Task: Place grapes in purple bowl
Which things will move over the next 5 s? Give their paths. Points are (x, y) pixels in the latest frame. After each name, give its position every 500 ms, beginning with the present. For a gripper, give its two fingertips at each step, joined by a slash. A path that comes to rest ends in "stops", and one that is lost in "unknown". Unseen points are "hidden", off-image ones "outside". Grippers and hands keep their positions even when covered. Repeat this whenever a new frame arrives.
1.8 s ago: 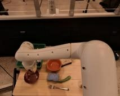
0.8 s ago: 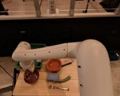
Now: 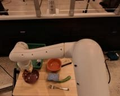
bunch of red grapes: (26, 74) (25, 75) (24, 75) (23, 76) (23, 76) (23, 76) (26, 77) (29, 77) (31, 77) stops
robot's right gripper: (28, 73)/(27, 73) (27, 73)/(26, 73) (26, 74)/(25, 74) (26, 74)/(24, 74) (25, 74)/(23, 74) (28, 75)/(22, 74) (34, 75)/(19, 75) (35, 75)/(20, 75) (36, 75)/(21, 74) (37, 74)/(22, 73) (37, 74)/(22, 73)

